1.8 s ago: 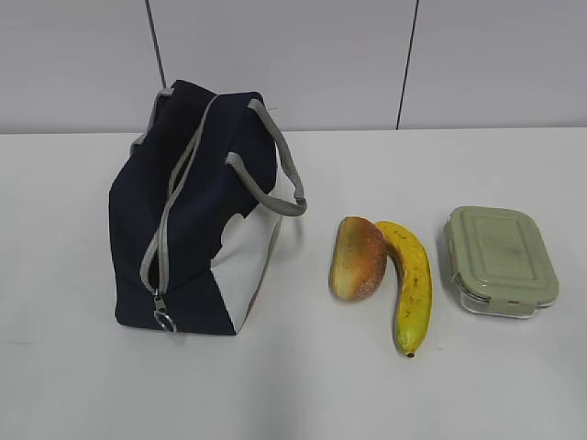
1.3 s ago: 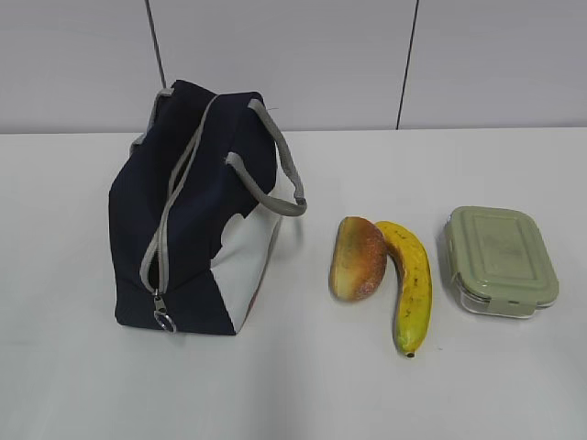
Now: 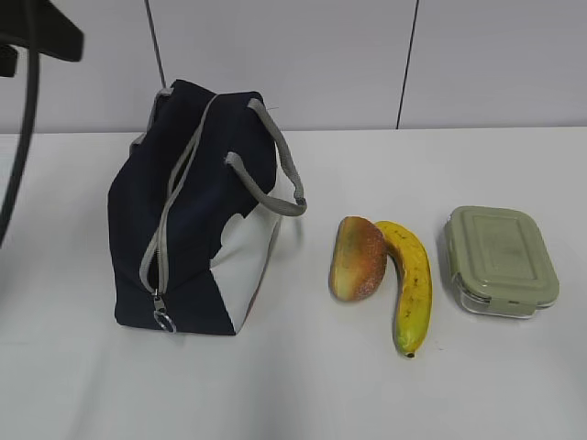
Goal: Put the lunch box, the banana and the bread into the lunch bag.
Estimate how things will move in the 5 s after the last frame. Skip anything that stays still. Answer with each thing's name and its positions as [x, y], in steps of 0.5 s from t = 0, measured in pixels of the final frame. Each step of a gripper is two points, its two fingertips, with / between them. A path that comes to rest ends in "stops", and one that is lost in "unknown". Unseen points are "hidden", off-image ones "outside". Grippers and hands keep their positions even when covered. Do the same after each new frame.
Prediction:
navy lunch bag: [202, 211] [202, 211] [201, 211] [202, 210] [211, 207] [221, 203] stops
robot's left gripper: [21, 63]/[72, 48] [111, 108]/[159, 102] [146, 124]/[174, 122] [163, 138]/[168, 138] [187, 132]/[187, 132] [209, 125]/[209, 125] stops
robot's right gripper: outside outside outside outside outside outside outside outside outside [575, 247]/outside [531, 263]/[585, 260]

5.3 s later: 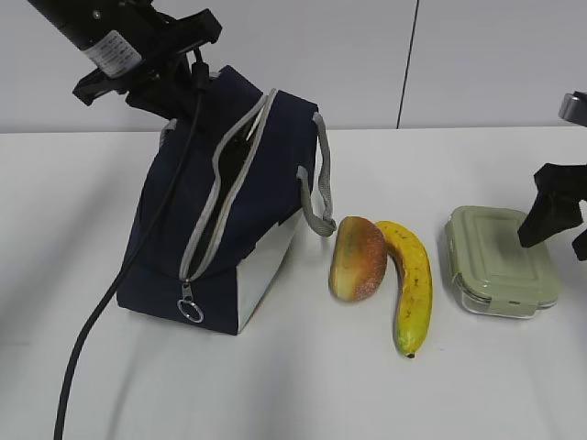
lunch box with green lid: [501, 261] [501, 261] [501, 261] [500, 261] [494, 260] [491, 256] [491, 237] [497, 203] [466, 159] [388, 86] [322, 63]
robot's right gripper: [525, 245]/[572, 254] [544, 246]/[577, 262] [518, 256]/[543, 273] [516, 262]/[541, 280] [514, 262]/[531, 277] [513, 259]/[528, 274] [510, 236]/[526, 251] [518, 203]/[534, 220] [486, 161]/[501, 182] [413, 67]/[428, 94] [346, 48]/[365, 78]

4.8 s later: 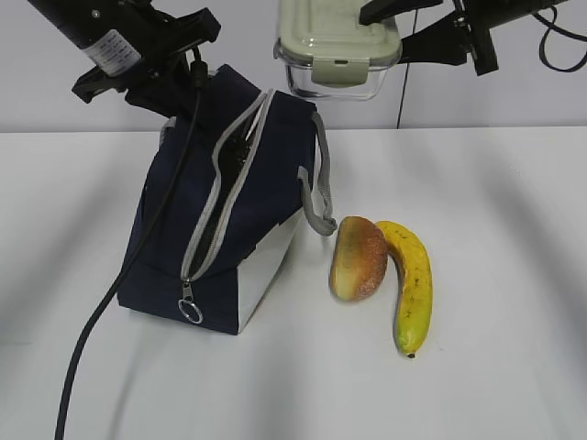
navy lunch bag: [221, 203] [222, 202] [223, 202] [225, 202] [225, 202] [222, 202] [218, 202] [213, 202] stops
lunch box with green lid: [338, 44] [299, 91] [284, 121] [273, 150] [256, 168] [241, 179] [232, 196] [223, 212] [219, 217] [215, 222] [213, 225]
robot's left gripper: [208, 124]/[208, 124] [205, 120]/[205, 120] [206, 119]/[206, 119] [205, 119]/[205, 119] [205, 120]/[205, 120] [207, 119]/[207, 119] [207, 120]/[207, 120] [205, 120]/[206, 120] [201, 123]/[201, 123] [194, 126]/[194, 126] [192, 127]/[193, 127]
robot's right gripper: [364, 25]/[380, 57] [322, 71]/[345, 98] [325, 117]/[352, 137] [281, 142]/[310, 160] [257, 155]/[288, 170] [245, 148]/[276, 165] [213, 185]/[246, 199] [191, 167]/[231, 191] [205, 172]/[249, 187] [275, 120]/[320, 115] [352, 156]/[398, 140]

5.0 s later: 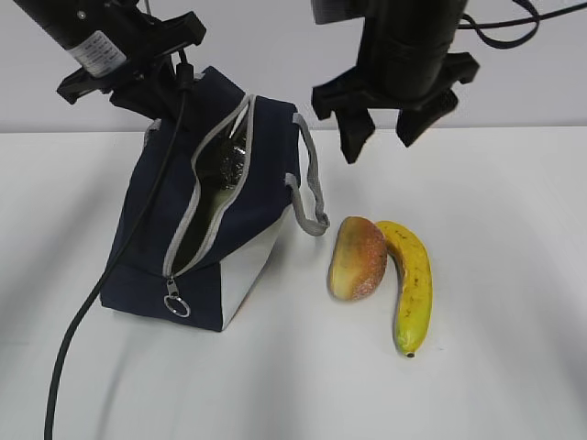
yellow banana: [410, 285] [410, 285] [410, 285] [410, 285] [410, 285] [412, 286] [429, 222] [379, 135] [294, 117] [280, 156] [278, 163]
robot's left gripper: [192, 127]/[193, 127] [192, 127]/[193, 127] [192, 127]/[192, 127] [192, 127]/[192, 127] [192, 127]/[192, 127] [192, 127]/[192, 127] [192, 127]/[192, 127] [192, 127]/[192, 127] [189, 126]/[189, 126] [198, 121]/[198, 121] [204, 117]/[204, 117]
robot's right gripper: [352, 156]/[398, 140] [430, 274]/[482, 260] [427, 252]/[478, 255] [396, 257]/[442, 261] [391, 271]/[435, 273] [401, 274]/[428, 274] [423, 250]/[449, 246] [377, 98]/[404, 99] [279, 110]/[307, 116] [279, 154]/[306, 158] [274, 157]/[301, 163]

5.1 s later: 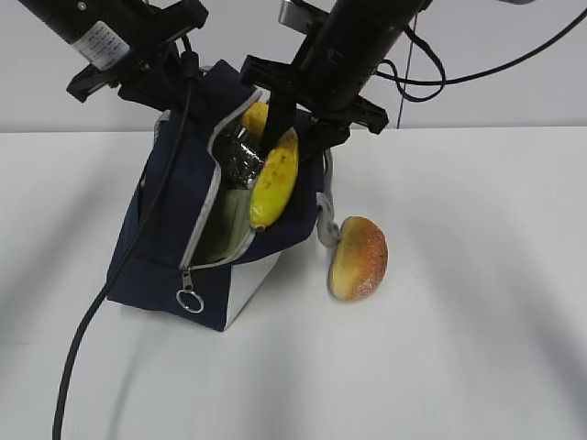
yellow banana: [271, 160] [242, 165] [248, 183] [250, 188] stops
brown bread roll: [358, 258] [358, 258] [358, 258] [358, 258] [358, 258] [358, 258] [358, 258] [358, 259] [359, 259] [372, 239] [396, 173]
robot's right gripper: [267, 152]/[294, 160] [234, 143]/[261, 152] [226, 137]/[267, 149] [255, 103]/[297, 107] [287, 108]/[329, 104] [402, 207]/[446, 189] [397, 221]/[442, 220] [361, 245]/[400, 254] [337, 250]/[380, 264] [344, 259]/[376, 269] [375, 235]/[406, 235]

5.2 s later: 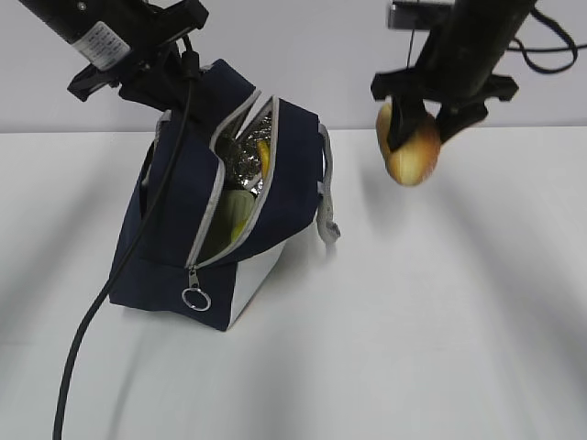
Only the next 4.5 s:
brown bread roll: [408, 141] [325, 69] [265, 121] hidden hidden [214, 212] stops
robot's right gripper: [393, 150]/[424, 148] [312, 67]/[342, 80] [253, 118]/[284, 127] [232, 148]/[277, 163] [237, 142]/[283, 156] [294, 82]/[341, 82] [364, 137]/[411, 126] [369, 179]/[411, 181] [343, 151]/[383, 159] [311, 155]/[339, 172]

